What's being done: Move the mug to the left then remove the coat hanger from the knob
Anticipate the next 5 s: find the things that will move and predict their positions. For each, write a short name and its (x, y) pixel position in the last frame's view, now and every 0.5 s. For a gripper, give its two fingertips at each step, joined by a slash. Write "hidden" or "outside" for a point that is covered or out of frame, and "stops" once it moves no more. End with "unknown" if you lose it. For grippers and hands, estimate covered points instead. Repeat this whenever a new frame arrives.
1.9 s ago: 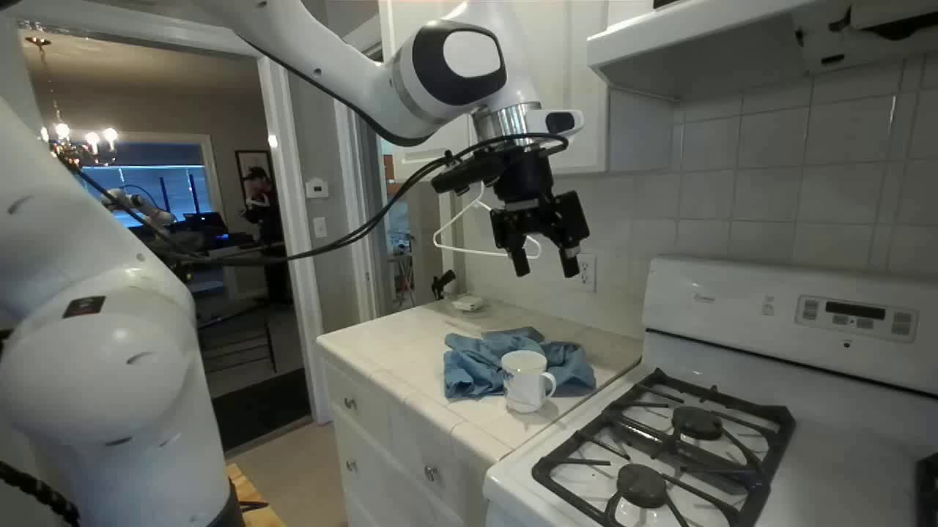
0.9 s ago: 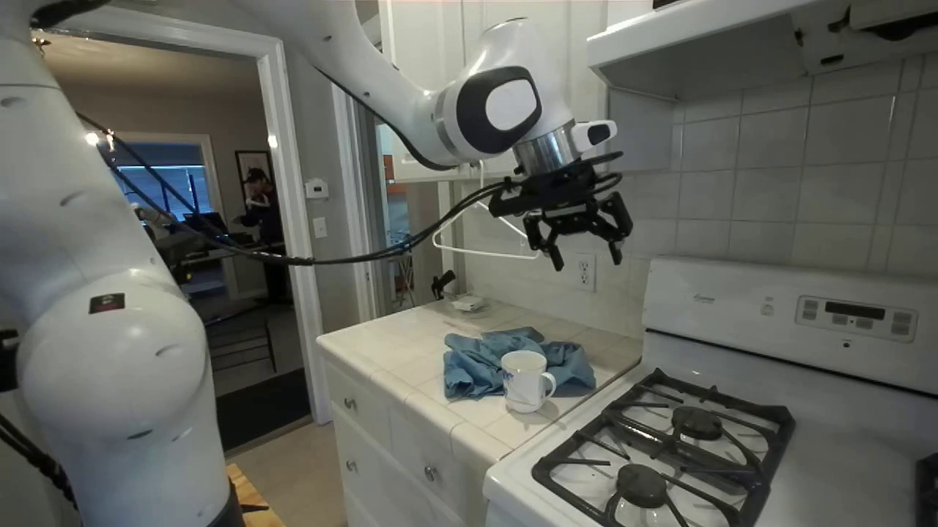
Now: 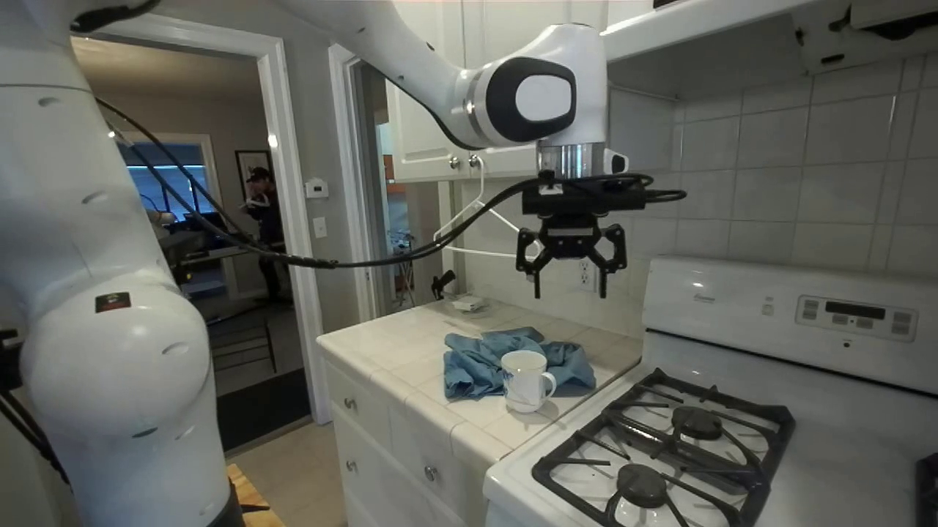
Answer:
gripper: (601, 296)/(541, 297) (633, 296)/(574, 306) (616, 285)/(565, 301) (577, 298)/(533, 313) (566, 317)/(529, 336) (563, 336)/(531, 358) (558, 349)/(531, 373) (558, 353)/(531, 376) (561, 368)/(535, 393) stops

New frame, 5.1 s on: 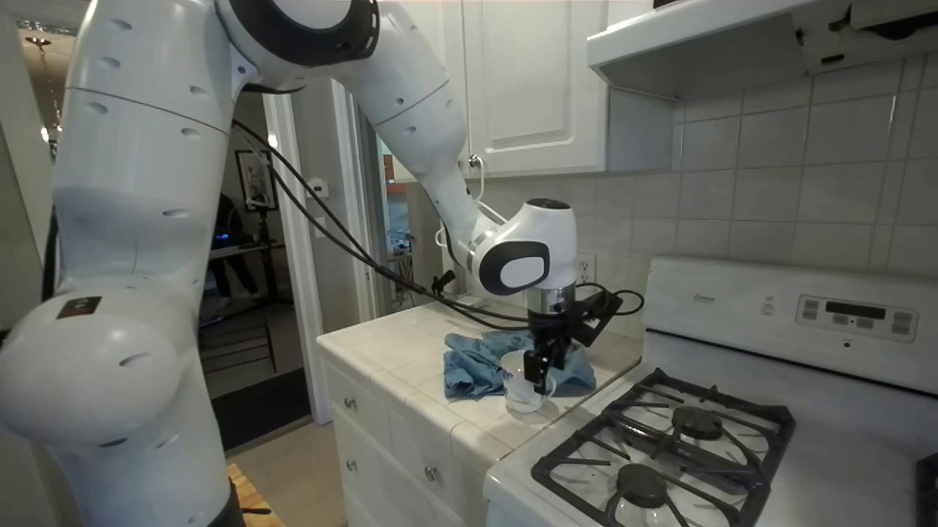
white mug: (526, 381) (527, 381) (525, 372) (519, 352) (513, 331) (501, 315) (483, 304) (465, 293) (457, 291) stops
gripper: (559, 369)/(541, 392) (553, 379)/(547, 388) (551, 381)/(548, 386) (547, 372)/(543, 377) (538, 344)/(534, 348) (528, 313)/(524, 317) (507, 303)/(503, 306) (484, 295)/(480, 297) (479, 296)/(474, 298) (478, 296)/(474, 298) (470, 299)/(466, 301)

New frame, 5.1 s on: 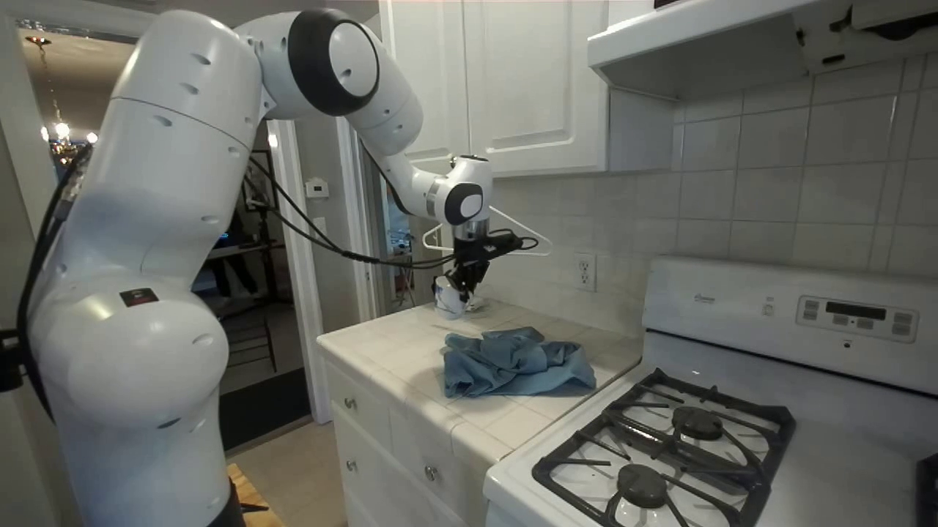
white mug: (451, 296) (449, 301) (447, 305) (448, 299) (440, 293) (426, 295) (422, 302) (423, 308) (425, 318) (425, 323) (427, 325)
gripper: (470, 299)/(465, 301) (466, 297)/(461, 299) (463, 304)/(459, 306) (466, 296)/(462, 299) (454, 288)/(451, 291) (438, 291)/(435, 294) (436, 299)/(432, 301) (438, 306)/(434, 308) (439, 317)/(435, 319) (441, 321)/(437, 323) (443, 324)/(439, 326)

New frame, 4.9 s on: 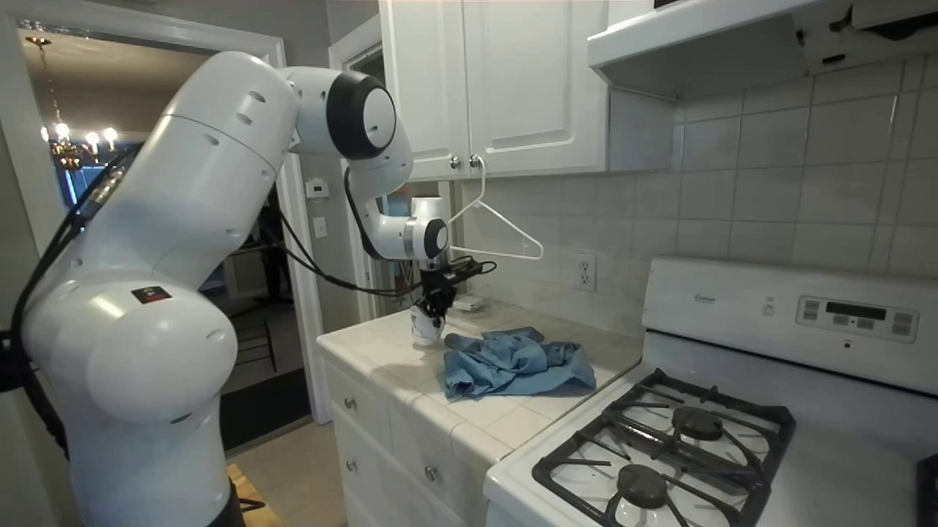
white coat hanger: (485, 224) (485, 224) (485, 224) (487, 224) (486, 217) (486, 209) (485, 202) (481, 201) (469, 205) (460, 209) (460, 208)
gripper: (442, 323)/(438, 325) (443, 325)/(439, 327) (443, 325)/(439, 327) (448, 318)/(436, 326) (445, 303)/(426, 316) (433, 286)/(411, 297) stops

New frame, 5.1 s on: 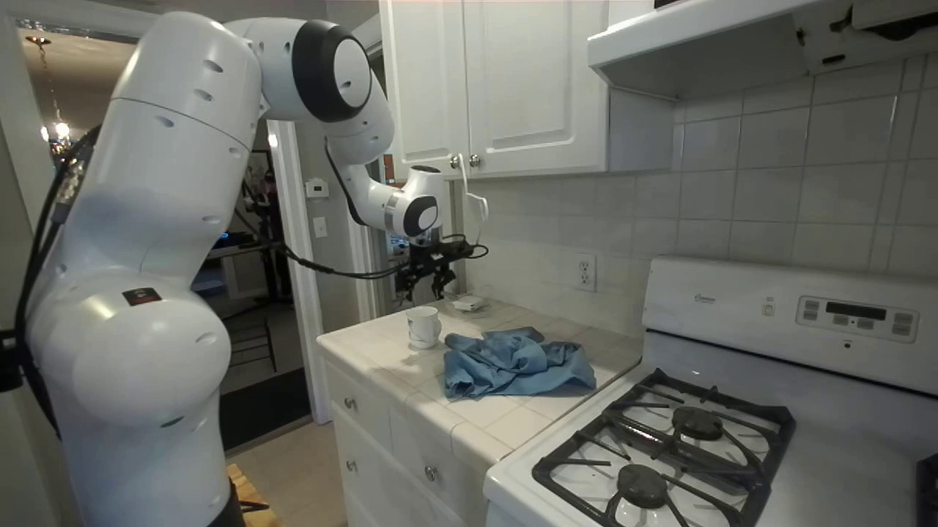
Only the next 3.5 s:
white coat hanger: (460, 208) (470, 209) (465, 208) (450, 242) (432, 290) (422, 315) stops
gripper: (437, 289)/(411, 299) (440, 287)/(415, 299) (442, 288)/(418, 300) (444, 282)/(421, 295) (444, 278)/(423, 292) (440, 266)/(416, 277) (417, 264)/(386, 266) (386, 285)/(349, 276)

